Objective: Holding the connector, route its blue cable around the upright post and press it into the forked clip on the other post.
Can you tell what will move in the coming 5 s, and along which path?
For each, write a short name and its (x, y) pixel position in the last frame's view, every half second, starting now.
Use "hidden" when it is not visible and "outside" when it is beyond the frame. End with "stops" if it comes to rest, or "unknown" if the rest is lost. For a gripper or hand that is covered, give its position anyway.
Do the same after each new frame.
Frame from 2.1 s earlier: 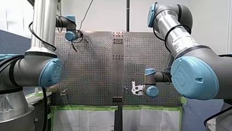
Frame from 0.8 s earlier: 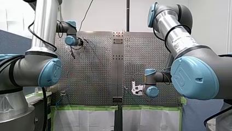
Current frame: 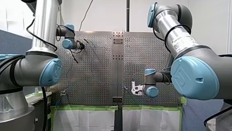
robot's left gripper: (83, 47) (79, 48) (78, 49) (77, 49) (75, 38) (77, 23) (82, 20) (87, 27) (85, 33) (83, 36) (82, 37)

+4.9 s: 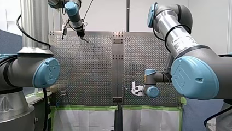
robot's left gripper: (82, 37) (79, 37) (78, 37) (78, 37) (79, 36) (85, 38) (88, 48) (92, 45) (94, 44) stops

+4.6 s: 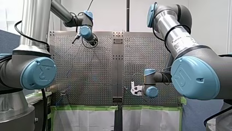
robot's left gripper: (94, 43) (94, 43) (94, 43) (93, 43) (93, 48) (92, 53) (92, 54) (93, 62) (92, 66) (93, 73) (95, 74)

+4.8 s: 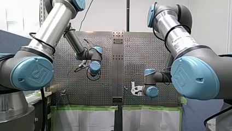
robot's left gripper: (94, 74) (96, 74) (96, 81) (100, 83) (105, 83) (109, 85) (111, 85) (112, 86) (112, 87) (113, 87) (110, 86)
robot's right gripper: (141, 89) (141, 88) (141, 88) (141, 88) (141, 88) (141, 88) (141, 88) (139, 88) (136, 88) stops

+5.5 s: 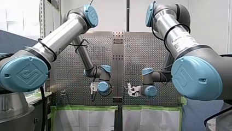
robot's left gripper: (108, 87) (109, 87) (111, 90) (113, 89) (114, 90) (115, 90) (115, 89) (114, 88) (114, 86) (114, 87) (114, 90)
robot's right gripper: (136, 89) (137, 90) (139, 94) (142, 95) (145, 94) (147, 93) (148, 92) (148, 91) (149, 89) stops

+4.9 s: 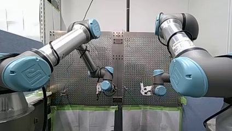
robot's left gripper: (113, 89) (117, 92) (121, 91) (123, 91) (125, 91) (125, 91) (125, 91) (123, 85) (119, 82) (115, 78) (112, 76)

